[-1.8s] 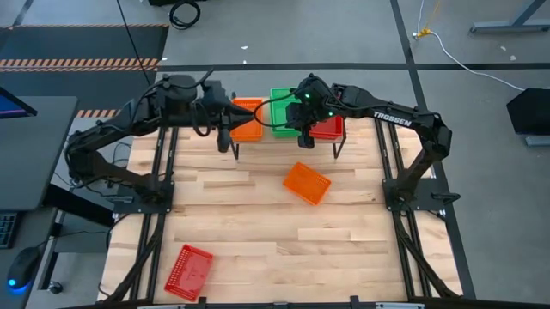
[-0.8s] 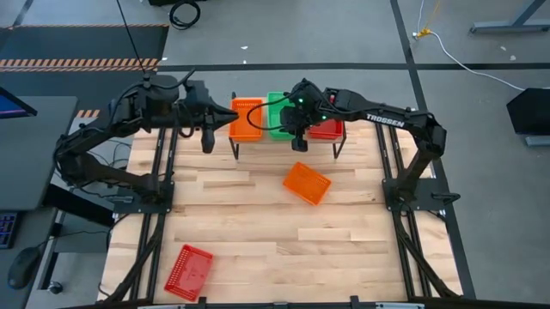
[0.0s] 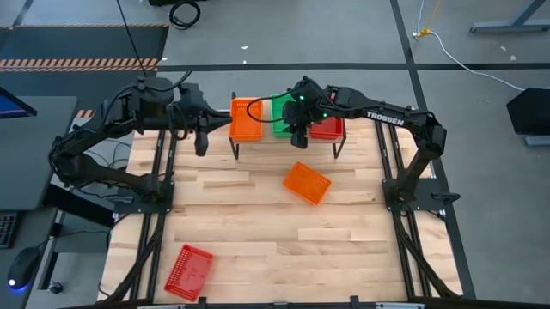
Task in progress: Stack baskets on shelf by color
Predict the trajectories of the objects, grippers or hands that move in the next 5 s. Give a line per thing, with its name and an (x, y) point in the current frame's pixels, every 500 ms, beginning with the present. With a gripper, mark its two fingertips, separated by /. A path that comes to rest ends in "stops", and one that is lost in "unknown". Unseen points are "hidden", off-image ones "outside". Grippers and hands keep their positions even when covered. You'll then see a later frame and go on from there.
robot's left gripper: (232, 118)/(233, 120) (211, 127)/(211, 127) (193, 168)/(191, 176) (198, 187)/(194, 199) (206, 208)/(204, 219) (211, 212)/(209, 224) (211, 211)/(210, 223) (216, 206)/(216, 218) (231, 195)/(231, 207) (243, 199)/(245, 210) (244, 202)/(246, 213)
robot's right gripper: (283, 131)/(284, 124) (284, 128)/(287, 116) (301, 162)/(304, 150) (319, 198)/(317, 184) (323, 209)/(320, 196) (321, 208)/(316, 196) (322, 202)/(318, 191) (304, 211)/(303, 209) (287, 198)/(287, 197) (325, 204)/(323, 195) (324, 209)/(322, 200)

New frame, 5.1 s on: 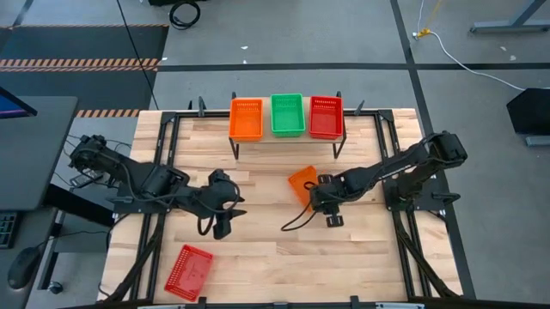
orange plastic basket: (309, 188) (283, 185) (276, 216) (271, 237) (269, 243) (260, 241) (253, 232) (246, 198) (245, 157) (249, 119) (250, 106)
robot's left gripper: (245, 201)/(246, 212) (248, 195)/(249, 207) (244, 196)/(240, 208) (257, 218)/(249, 228) (254, 233)/(249, 238) (244, 238)/(244, 239) (236, 242)/(236, 242) (229, 213)/(228, 214) (227, 163)/(227, 163) (234, 137)/(234, 137) (242, 130)/(242, 130)
robot's right gripper: (321, 210)/(320, 204) (290, 206)/(290, 205) (298, 235)/(297, 234) (294, 254)/(294, 253) (292, 248)/(290, 246) (287, 238)/(283, 234) (277, 228)/(269, 213) (278, 205)/(276, 185) (290, 192)/(293, 174) (290, 195)/(294, 178) (299, 206)/(303, 190)

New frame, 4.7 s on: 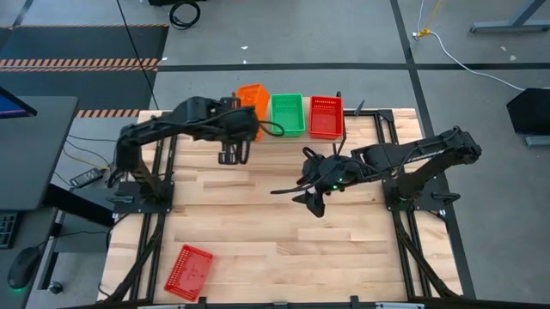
orange plastic basket: (250, 107) (250, 105) (249, 102) (248, 109) (250, 119) (249, 122) (249, 123) (249, 122) (248, 120) stops
robot's left gripper: (239, 132)/(239, 133) (241, 127)/(241, 127) (238, 124)/(238, 124) (236, 131)/(236, 132) (234, 133)/(234, 136) (234, 130)/(234, 135) (243, 145)/(243, 151) (252, 143)/(251, 152) (258, 144)/(257, 152) (249, 136)/(248, 144) (248, 129)/(248, 137)
robot's right gripper: (292, 199)/(296, 184) (300, 207)/(303, 192) (304, 209)/(307, 193) (298, 178)/(302, 165) (302, 166)/(307, 153) stops

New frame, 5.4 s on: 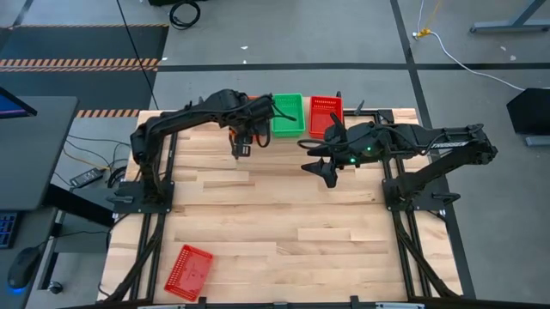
red plastic basket: (189, 272) (189, 272) (189, 272) (189, 272) (189, 272) (196, 270) (216, 261) (247, 245) stops
robot's left gripper: (249, 130)/(248, 138) (245, 140)/(245, 149) (212, 205)/(208, 215) (183, 249)/(179, 258) (184, 273)/(180, 280) (201, 266)/(198, 273) (238, 249)/(235, 256) (273, 198)/(273, 204) (234, 213)/(231, 219) (249, 219)/(244, 230) (253, 222)/(250, 232)
robot's right gripper: (301, 167)/(306, 154) (298, 168)/(301, 155) (274, 205)/(276, 192) (278, 209)/(279, 195) (281, 206)/(282, 193) (280, 205)/(281, 192) (280, 205)/(281, 191) (290, 207)/(292, 195) (292, 223)/(293, 210) (290, 224)/(292, 211) (293, 229)/(294, 215)

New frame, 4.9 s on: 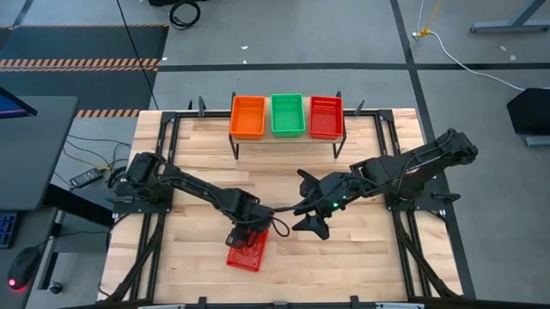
red plastic basket: (247, 245) (257, 232) (267, 218) (275, 209) (278, 209) (284, 206) (301, 191) (325, 156) (330, 121) (328, 108) (327, 112)
robot's left gripper: (250, 222)/(245, 234) (262, 213)/(262, 214) (271, 190)/(271, 190) (272, 193)/(272, 193) (277, 194)/(277, 194) (278, 192)/(278, 193) (287, 164)/(289, 172) (294, 155)/(295, 164) (305, 157)/(306, 166) stops
robot's right gripper: (292, 229)/(294, 215) (296, 234)/(297, 220) (292, 239)/(291, 222) (287, 243)/(285, 227) (285, 235)/(285, 224) (287, 230)/(287, 230) (298, 226)/(298, 226) (324, 174)/(324, 174) (323, 144)/(323, 144) (320, 129)/(320, 129) (320, 133)/(320, 133)

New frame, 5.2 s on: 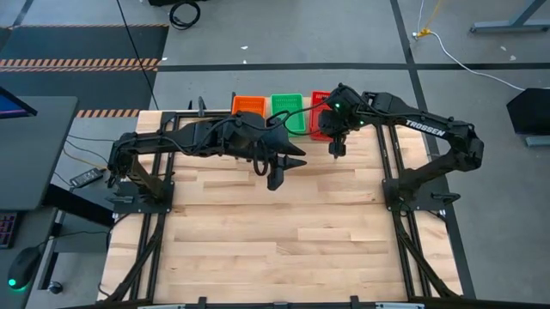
robot's left gripper: (305, 154)/(306, 163) (305, 155)/(306, 163) (309, 151)/(310, 160) (309, 151)/(310, 159) (309, 151)/(310, 159) (309, 149)/(310, 157) (297, 150)/(298, 158) (294, 149)/(296, 158) (255, 144)/(255, 152) (230, 161)/(230, 162) (220, 167)/(220, 167)
robot's right gripper: (321, 134)/(321, 134) (319, 135)/(319, 135) (319, 135)/(319, 135) (319, 135)/(319, 133) (319, 136)/(320, 130) (320, 135)/(323, 125) (317, 158)/(319, 148) (322, 152)/(324, 143) (330, 150)/(332, 141) (339, 156)/(339, 155) (338, 161)/(338, 160)

